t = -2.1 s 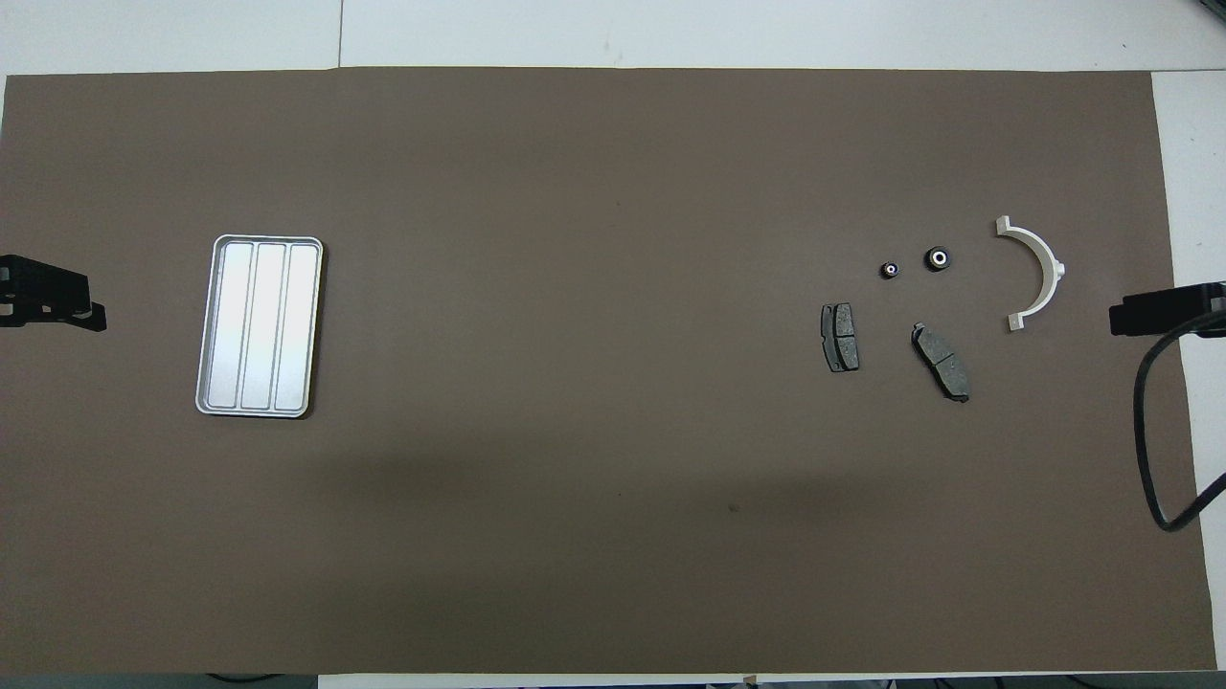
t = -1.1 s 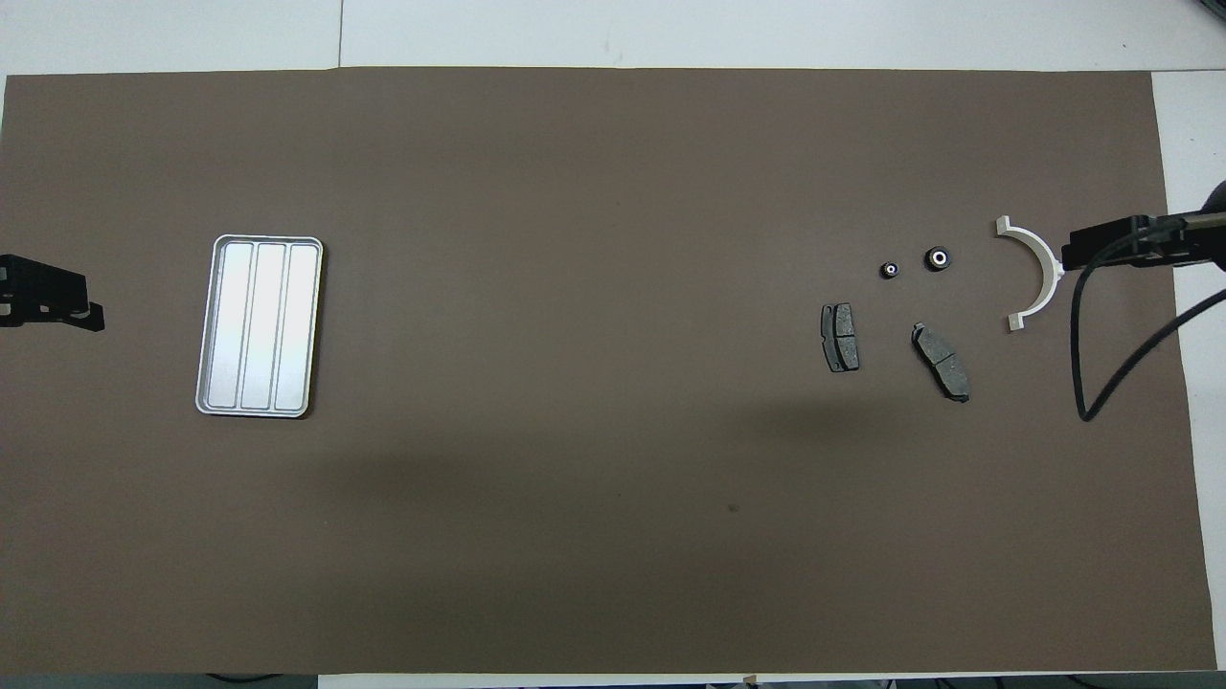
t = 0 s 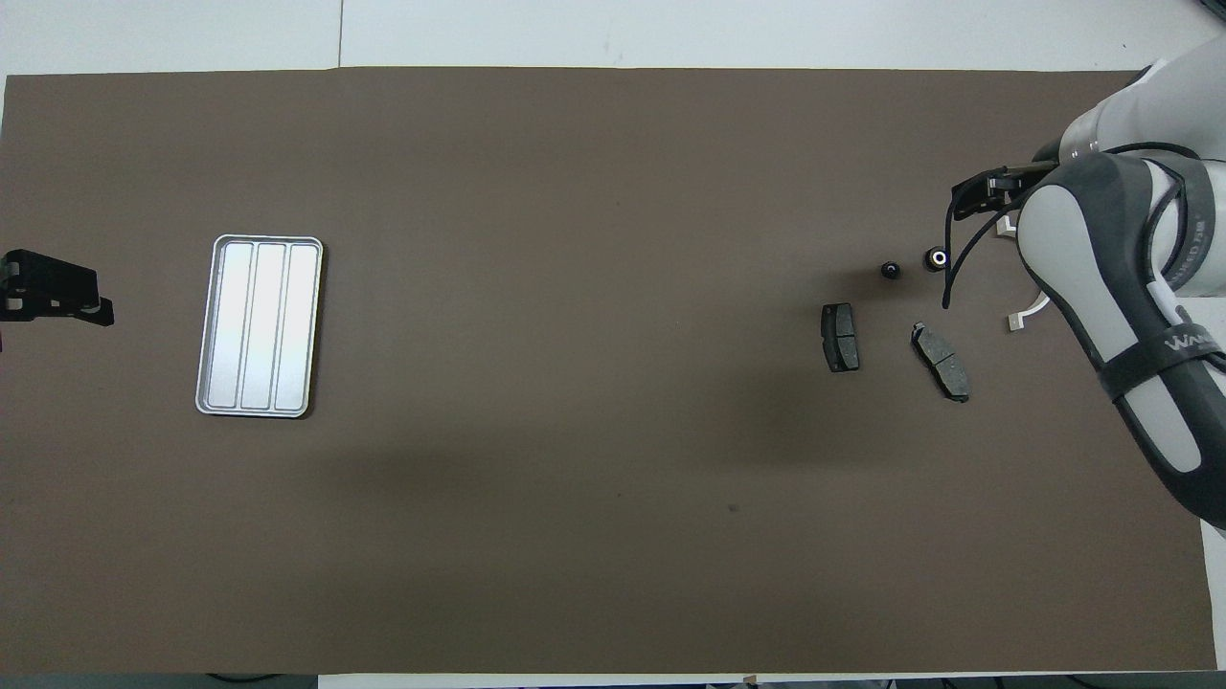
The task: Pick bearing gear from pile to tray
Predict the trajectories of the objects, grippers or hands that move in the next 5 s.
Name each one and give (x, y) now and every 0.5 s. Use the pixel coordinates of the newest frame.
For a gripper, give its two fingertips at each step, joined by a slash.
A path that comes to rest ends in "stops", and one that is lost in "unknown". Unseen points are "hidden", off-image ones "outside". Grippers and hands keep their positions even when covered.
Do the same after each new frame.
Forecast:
robot's right gripper: (1034, 208)/(958, 210) (1007, 190)/(940, 192) (985, 198)/(922, 200) (972, 223)/(911, 226) (967, 237)/(908, 240) (971, 241)/(912, 245) (968, 246)/(910, 249) (952, 248)/(918, 250) (947, 250)/(920, 252) (942, 250)/(919, 252) (948, 232)/(924, 234)

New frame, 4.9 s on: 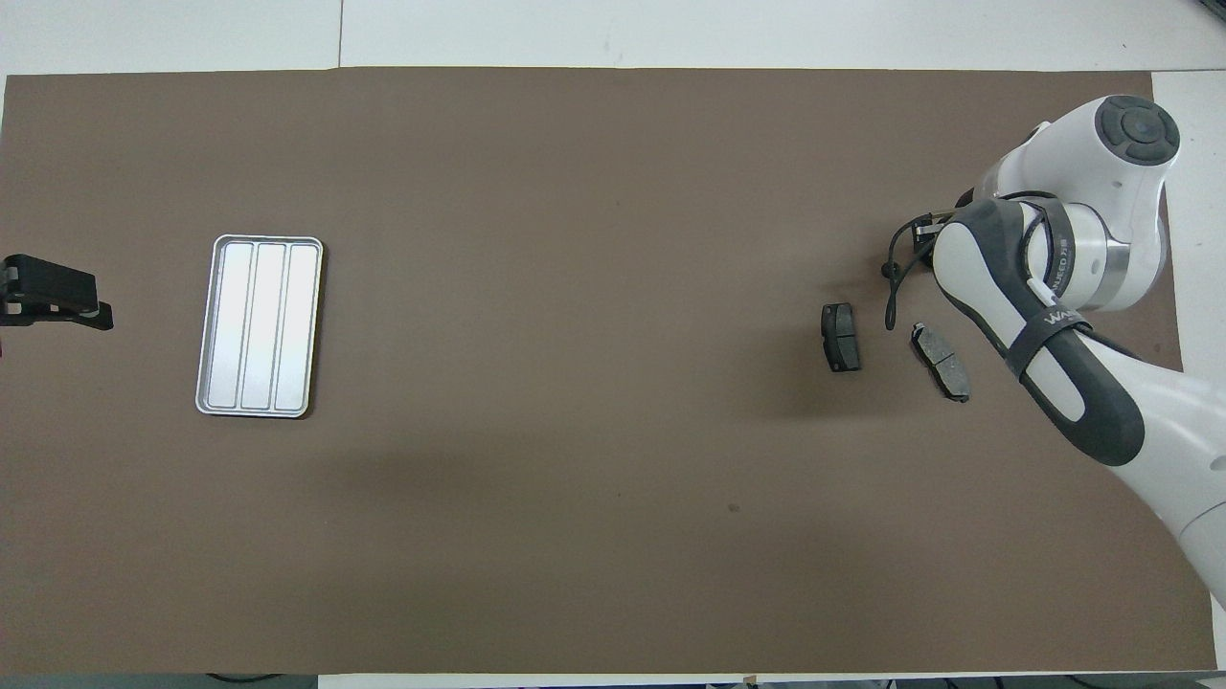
larger black bearing gear: (933, 256) (941, 239) hidden hidden hidden hidden hidden hidden hidden (573, 323) (573, 323)
robot's left gripper: (98, 318)/outside (97, 317)/outside (97, 317)/outside (96, 312)/outside (102, 316)/outside (111, 324)/(8, 351) (107, 314)/(4, 344) (106, 313)/(3, 345) (109, 296)/(9, 335) (215, 271)/(123, 313) (449, 234)/(375, 274)
robot's right gripper: (945, 239)/(921, 241) (933, 197)/(906, 199) (805, 188)/(775, 190) (681, 238)/(650, 240) (630, 261)/(602, 264) (583, 293)/(557, 296) (582, 310)/(558, 312) (589, 314)/(554, 317) (618, 287)/(547, 292) (824, 170)/(743, 173) (943, 147)/(864, 156)

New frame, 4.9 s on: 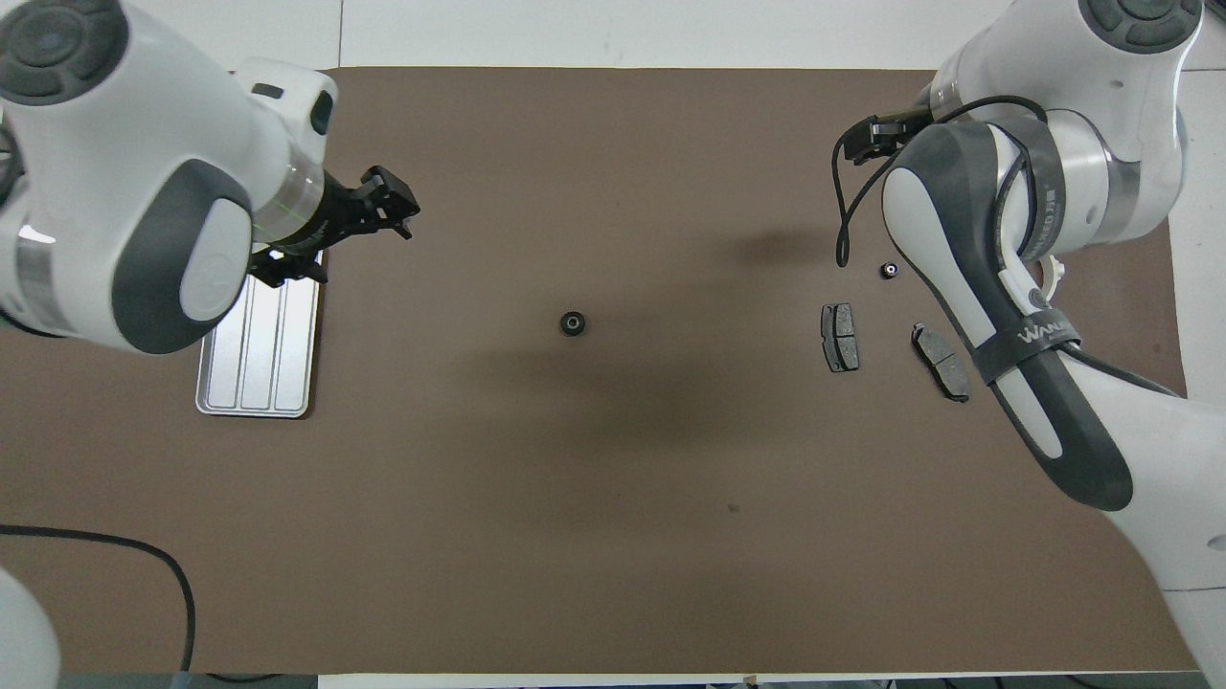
larger black bearing gear: (573, 323) (573, 323) (573, 323) (573, 323) hidden hidden hidden hidden hidden (425, 291) (298, 319)
robot's left gripper: (403, 230)/(326, 271) (564, 246)/(501, 281) (583, 281)/(524, 312) (586, 296)/(532, 324) (600, 313)/(547, 339) (598, 313)/(545, 339) (591, 316)/(554, 335) (583, 319)/(562, 330) (554, 304)/(533, 316) (436, 283)/(411, 296) (303, 320)/(275, 330)
robot's right gripper: (939, 147)/(859, 154) (926, 165)/(852, 174) (918, 211)/(852, 222) (909, 246)/(846, 258) (918, 255)/(861, 267) (903, 260)/(856, 270) (886, 263)/(867, 268) (885, 260)/(870, 263) (901, 196)/(884, 200) (836, 151)/(816, 156) (635, 219)/(615, 223)

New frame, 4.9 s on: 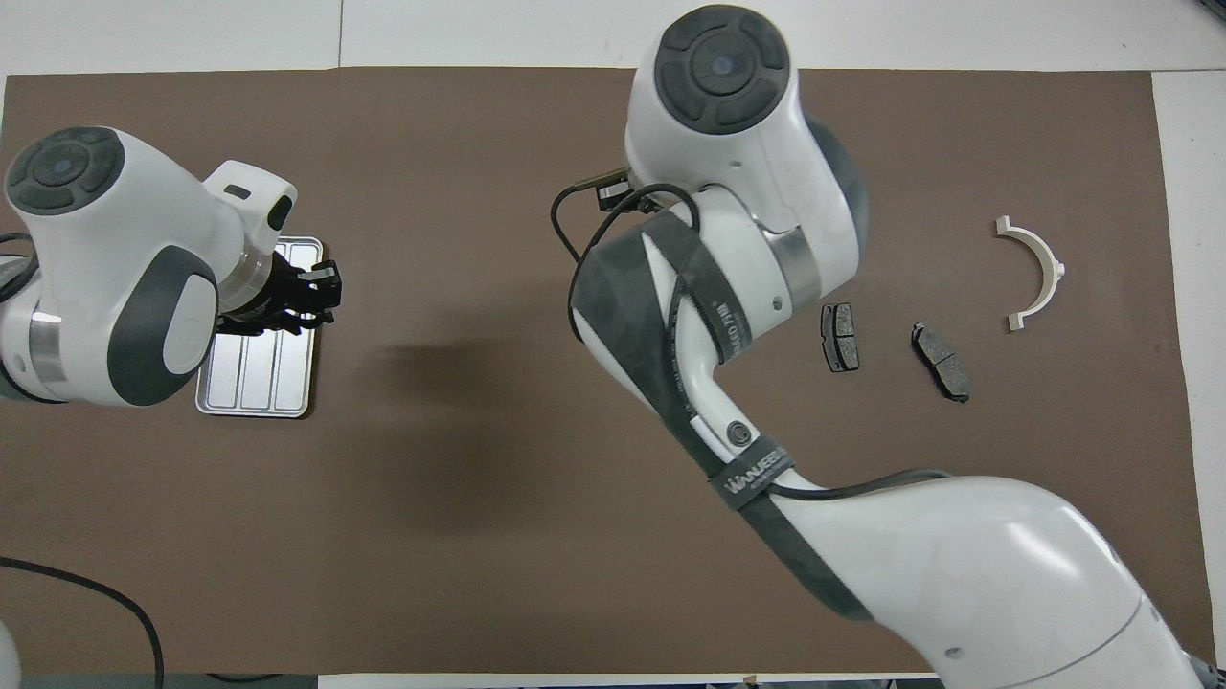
larger black bearing gear: (310, 316) (253, 333) (254, 351) (264, 356) (271, 358) (272, 358) hidden hidden hidden hidden (272, 358)
robot's left gripper: (323, 313)/(296, 324) (261, 330)/(235, 338) (262, 346)/(237, 354) (276, 353)/(252, 361) (281, 355)/(255, 363) (283, 343)/(240, 356) (344, 298)/(300, 318) (499, 282)/(459, 306) (535, 298)/(504, 316) (547, 321)/(516, 338) (550, 326)/(519, 342)
robot's right gripper: (670, 196)/(650, 200) (559, 285)/(540, 289) (552, 299)/(535, 302) (541, 330)/(525, 333) (546, 335)/(530, 338) (570, 327)/(517, 336) (655, 236)/(591, 238) (875, 148)/(806, 155) (1097, 114)/(997, 118) (1199, 175)/(1078, 179) (1224, 217)/(1099, 220)

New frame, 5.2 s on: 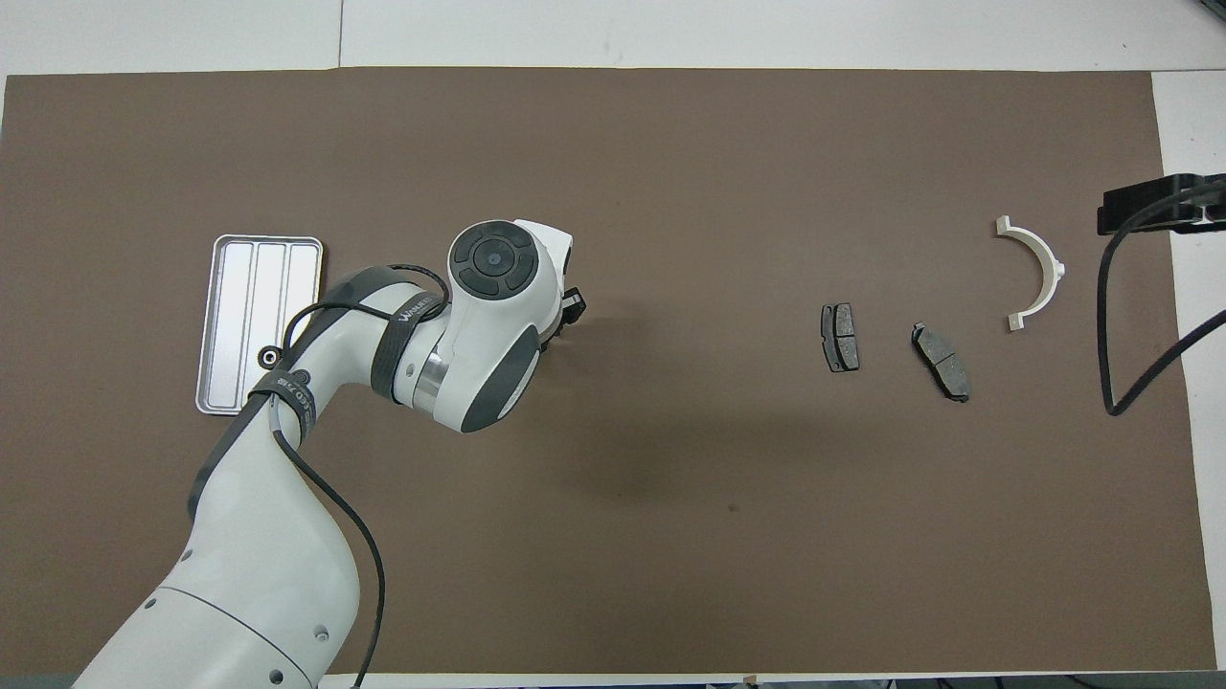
smaller black bearing gear: hidden hidden hidden (425, 302) (332, 291) (274, 291) (245, 299) stops
robot's left gripper: (552, 329)/(521, 345) (550, 332)/(525, 345) (544, 339)/(529, 348) (455, 299)/(439, 309) (329, 284)/(311, 292) (262, 286)/(244, 292) (254, 293)/(237, 298) (246, 291)/(230, 297) (257, 290)/(229, 299) (233, 266)/(163, 288) (139, 294)/(50, 323)
robot's right gripper: outside/(1109, 230) outside/(1111, 259) (1221, 287)/(1103, 285) stops

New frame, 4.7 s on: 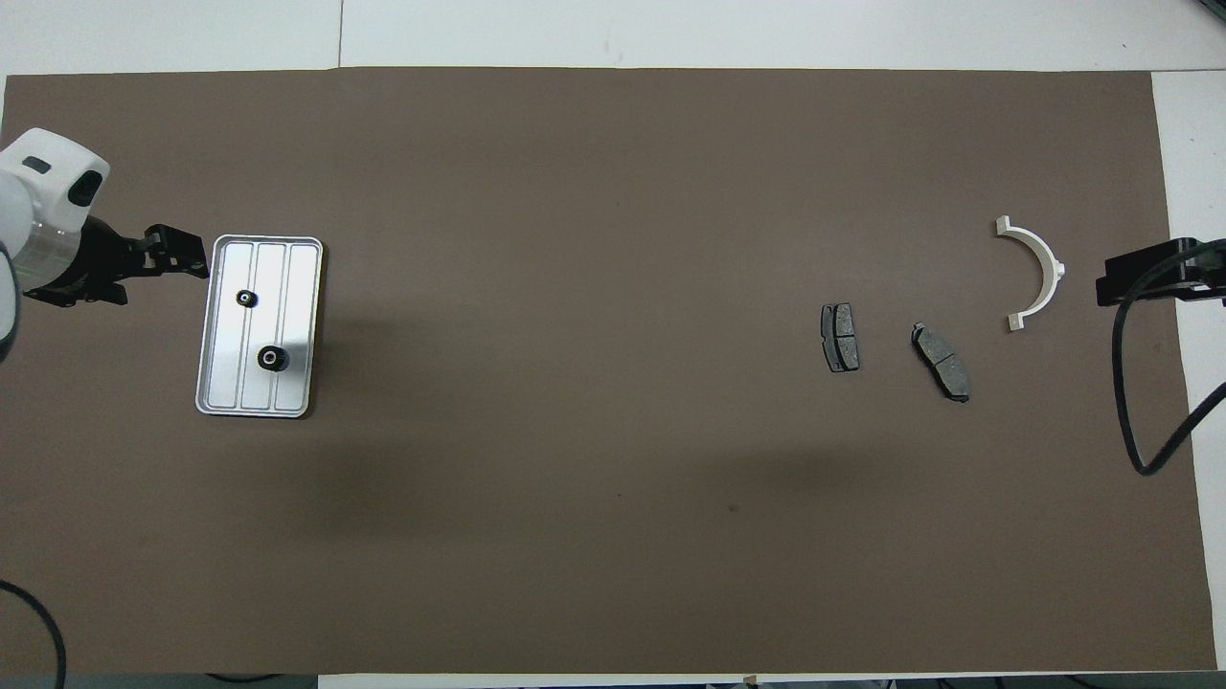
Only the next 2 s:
robot's left gripper: (196, 269)/(120, 293) (103, 321)/(5, 352) (92, 330)/outside (85, 282)/outside (83, 286)/outside

